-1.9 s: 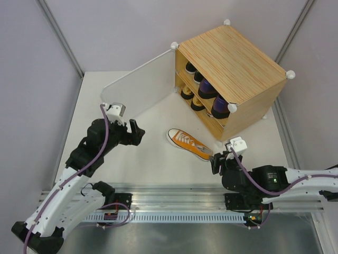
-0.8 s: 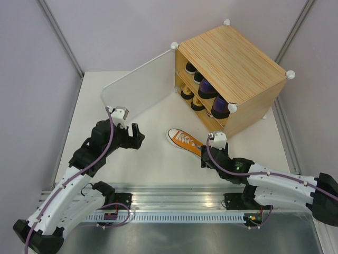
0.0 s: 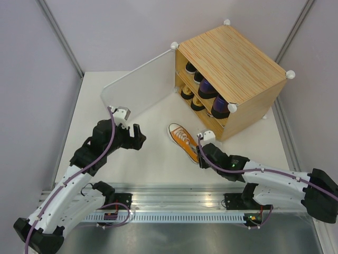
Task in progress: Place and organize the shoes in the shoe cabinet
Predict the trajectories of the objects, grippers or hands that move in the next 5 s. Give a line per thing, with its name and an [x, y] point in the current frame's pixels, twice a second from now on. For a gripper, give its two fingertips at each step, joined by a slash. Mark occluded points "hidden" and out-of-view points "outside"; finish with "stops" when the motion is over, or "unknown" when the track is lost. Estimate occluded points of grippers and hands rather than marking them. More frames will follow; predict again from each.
robot's left gripper: [129, 133]/[145, 137] [129, 133]/[145, 137] [129, 133]/[145, 137] [130, 133]/[145, 137] [130, 133]/[145, 137] [130, 133]/[145, 137] [135, 137]/[150, 140] [156, 154]/[169, 159] [163, 152]/[178, 159] [168, 155]/[181, 163] [170, 155]/[181, 162]
robot's right gripper: [198, 157]/[202, 156] [167, 158]/[175, 153] [188, 153]/[194, 151] [198, 160]/[198, 160] [175, 156]/[175, 156] [180, 156]/[180, 156] [195, 148]/[200, 147] [204, 145]/[211, 143] [208, 146]/[216, 144] [212, 146]/[220, 143] [213, 146]/[221, 143]

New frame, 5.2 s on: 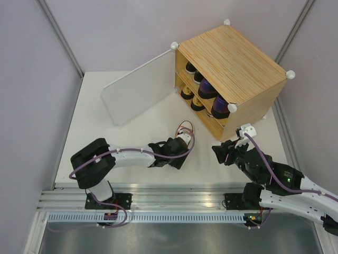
orange sneaker: [181, 143] [183, 145] [190, 146] [201, 146] [200, 144] [201, 138] [205, 134] [211, 130] [211, 129] [209, 131] [207, 133]
robot's left gripper: [170, 155]/[181, 162] [170, 155]/[180, 162] [178, 158]/[187, 165] [190, 159]/[198, 165] [188, 155]/[196, 163] [187, 145]/[194, 154] [188, 140]/[194, 149] [194, 134]/[199, 143] [194, 135]/[200, 144] [193, 130]/[201, 142] [181, 138]/[183, 140]
robot's right gripper: [213, 146]/[221, 143] [216, 144]/[224, 141] [218, 144]/[226, 141] [219, 143]/[227, 141] [220, 143]/[228, 140] [220, 142]/[229, 140] [222, 141]/[231, 139] [225, 138]/[235, 136] [227, 136]/[238, 134] [228, 134]/[240, 132] [239, 125]/[252, 126]

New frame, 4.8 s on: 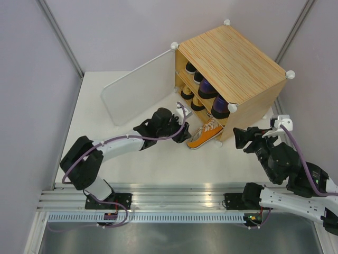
orange sneaker: [207, 133] [207, 133] [207, 133] [207, 133] [210, 131] [214, 128] [217, 126] [219, 124] stops
robot's left gripper: [187, 131]/[191, 136] [176, 152]/[176, 153] [181, 154]/[181, 154] [187, 151]/[187, 151] [191, 147]/[191, 147] [197, 139]/[197, 139] [199, 138]/[199, 138] [202, 137]/[202, 137] [205, 137]/[205, 137] stops
robot's right gripper: [235, 128]/[247, 127] [241, 119]/[255, 120] [230, 112]/[246, 111] [217, 99]/[233, 97] [228, 96]/[243, 94] [230, 97]/[246, 97] [232, 98]/[249, 98] [232, 98]/[249, 98] [243, 83]/[262, 87] [277, 76]/[294, 88] [300, 75]/[309, 91]

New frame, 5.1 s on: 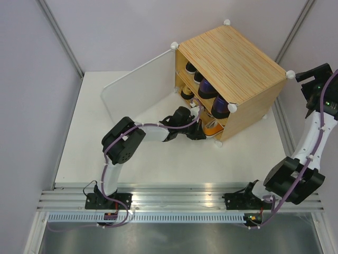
orange sneaker: [221, 123] [224, 123] [226, 123] [226, 123] [229, 123] [227, 121] [222, 122] stops
robot's left gripper: [206, 138]/[206, 138] [210, 137]/[210, 137] [211, 137]/[211, 137] [213, 137]/[213, 137] [215, 136]/[215, 136] [214, 135]/[217, 137] [195, 122]/[201, 124] [201, 110]/[207, 112] [203, 106]/[209, 108] [203, 108]/[209, 107] [205, 109]/[210, 106]
robot's right gripper: [299, 75]/[307, 91] [297, 72]/[302, 86] [274, 75]/[281, 85] [268, 77]/[276, 87] [275, 81]/[277, 84] [274, 81]/[276, 84] [269, 84]/[271, 86] stops

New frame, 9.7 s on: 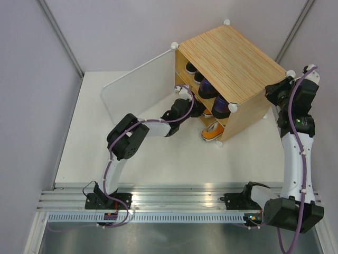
orange sneaker: [219, 127] [219, 127] [219, 127] [220, 126] [220, 125] [221, 125] [222, 123] [227, 118] stops
robot's left gripper: [206, 106]/[206, 106] [197, 111]/[209, 111] [189, 121]/[199, 125] [201, 139]/[207, 148] [206, 136]/[212, 144] [195, 144]/[198, 148] [206, 134]/[208, 135] [213, 131]/[215, 133] [193, 130]/[201, 138] [154, 86]/[172, 94] [98, 53]/[118, 46]
robot's right gripper: [268, 87]/[268, 87] [268, 87]/[268, 87] [266, 88]/[266, 88] [265, 89]/[265, 89] [265, 89]/[265, 89] [265, 89]/[265, 89] [265, 89]/[265, 89] [265, 89]/[265, 89] [259, 89]/[264, 92] [256, 90]/[262, 94] [253, 90]/[259, 94]

